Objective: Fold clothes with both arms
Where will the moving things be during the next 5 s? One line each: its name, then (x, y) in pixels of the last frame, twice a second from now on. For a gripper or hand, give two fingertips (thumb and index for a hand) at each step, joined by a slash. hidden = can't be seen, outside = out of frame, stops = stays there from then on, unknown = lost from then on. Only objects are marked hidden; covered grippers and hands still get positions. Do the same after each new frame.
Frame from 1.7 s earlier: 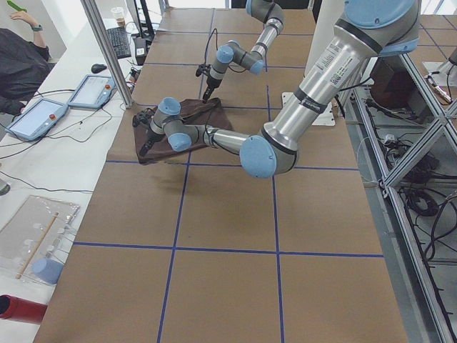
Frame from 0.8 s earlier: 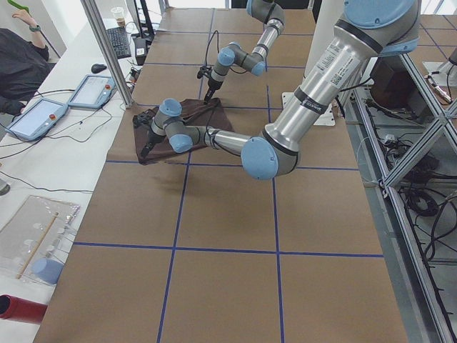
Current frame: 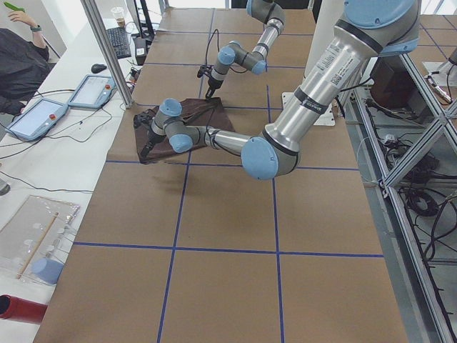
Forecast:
dark brown shirt: (183, 129) (199, 120) (215, 112) (224, 108) stops
robot's right gripper: (207, 102)/(207, 101) (226, 96)/(226, 95) (250, 88)/(250, 88) (251, 89)/(252, 85) (256, 91)/(254, 82) (260, 94)/(257, 87) (262, 95)/(259, 90) (262, 93)/(262, 93) (262, 93)/(262, 93) (261, 88)/(261, 88) (266, 87)/(266, 87)

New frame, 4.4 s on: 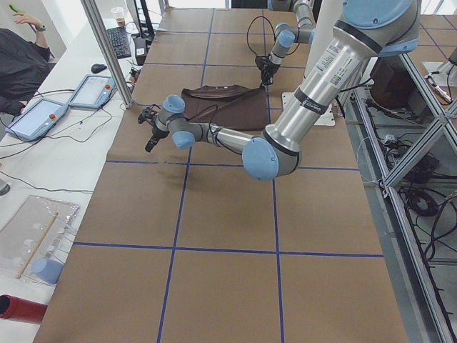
robot's left gripper: (148, 151)/(158, 139) (149, 151)/(158, 139) (150, 148)/(159, 136) (172, 139)/(179, 126) (223, 127)/(225, 112) (255, 126)/(253, 113) (265, 126)/(263, 119) (269, 126)/(267, 119) (271, 126)/(269, 120) (271, 121)/(271, 120) (271, 119)/(271, 118)
robot's right gripper: (261, 89)/(261, 89) (265, 87)/(265, 87) (266, 88)/(265, 85) (257, 81)/(256, 76) (243, 71)/(246, 69) (238, 68)/(242, 66) (238, 69)/(241, 67) (238, 69)/(241, 67) (238, 69)/(241, 67) (237, 70)/(241, 67) (237, 74)/(242, 71)

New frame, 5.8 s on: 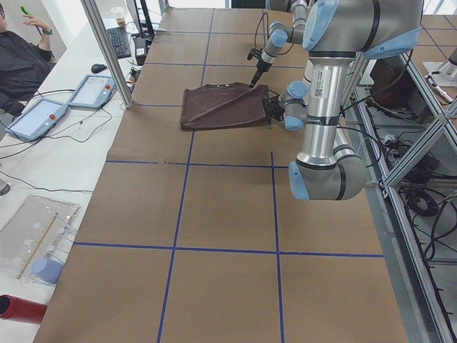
dark brown shirt: (225, 107) (225, 107) (225, 107) (226, 107) (226, 106) (229, 105) (235, 104) (237, 105) (233, 108) (230, 111) (229, 113)
green-handled stick tool: (34, 21) (36, 23) (39, 24) (40, 22) (42, 21) stops
person's hand: (29, 16)/(22, 17) (31, 18)/(24, 19) (33, 19)/(26, 20) (35, 17)/(28, 19) (36, 16)/(29, 18) stops
robot's left gripper: (271, 115)/(271, 115) (271, 115)/(271, 115) (271, 115)/(271, 115) (271, 115)/(271, 114) (271, 114)/(271, 114) (271, 109)/(271, 109) (276, 91)/(276, 91) (273, 81)/(273, 81) (246, 90)/(246, 90) (229, 101)/(229, 100) (221, 111)/(221, 111)
robot's right gripper: (251, 88)/(255, 81) (256, 91)/(259, 84) (256, 92)/(259, 87) (256, 92)/(259, 87) (256, 91)/(257, 89) (255, 88)/(255, 88) (257, 76)/(258, 76) (257, 71)/(258, 70) (239, 77)/(239, 76) (225, 82)/(225, 82) (218, 89)/(218, 89)

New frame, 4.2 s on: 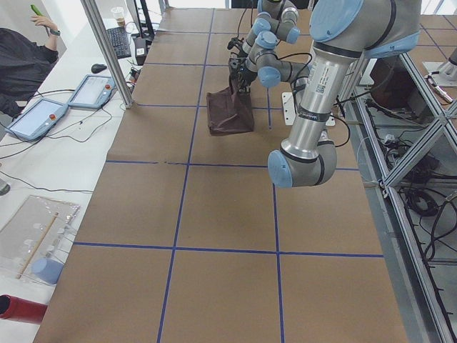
robot's left gripper: (240, 93)/(240, 92) (225, 105)/(224, 105) (220, 113)/(220, 113) (218, 117)/(218, 112) (212, 118)/(215, 105) (211, 118)/(214, 105) (211, 118)/(215, 104) (211, 117)/(215, 104) (212, 118)/(215, 105) (209, 123)/(210, 110) (207, 121)/(207, 115)
robot's right gripper: (233, 78)/(234, 77) (222, 86)/(222, 85) (218, 89)/(218, 89) (215, 91)/(218, 87) (220, 96)/(225, 87) (231, 105)/(232, 94) (226, 105)/(227, 94) (205, 98)/(207, 87) (182, 88)/(187, 79) (179, 79)/(184, 71) (181, 78)/(185, 69)

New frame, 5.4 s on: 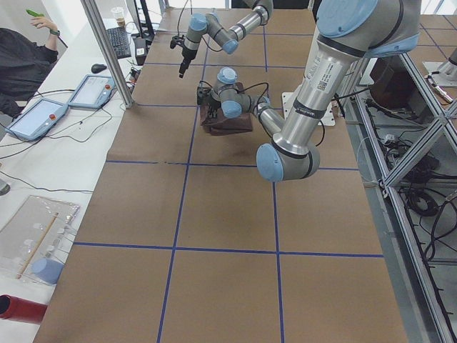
dark brown shirt: (226, 109) (226, 109) (226, 109) (226, 109) (226, 109) (226, 109) (226, 109) (224, 112) (220, 115) (217, 119) (217, 119)
robot's left gripper: (209, 119)/(209, 113) (210, 119)/(210, 116) (210, 118)/(210, 118) (209, 126)/(210, 119) (210, 128)/(210, 123) (210, 129)/(210, 124) (210, 131)/(210, 127) (209, 128)/(209, 128) (202, 134)/(202, 134) (197, 139)/(198, 137) (191, 141)/(196, 131)

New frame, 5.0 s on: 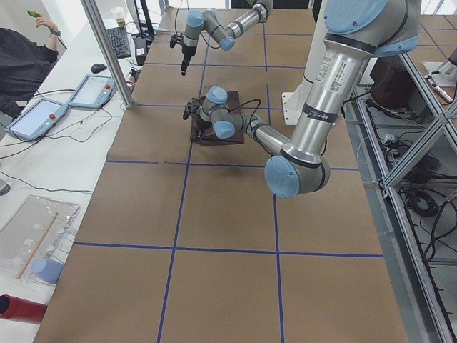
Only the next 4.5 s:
robot's left gripper: (191, 141)/(196, 131) (179, 150)/(189, 137) (169, 179)/(183, 166) (175, 225)/(188, 206) (200, 253)/(209, 228) (217, 265)/(222, 239) (216, 255)/(222, 228) (213, 249)/(220, 223) stops
robot's right gripper: (185, 70)/(187, 61) (198, 43)/(197, 35) (214, 17)/(212, 10) (232, 10)/(232, 4) (239, 6)/outside stops

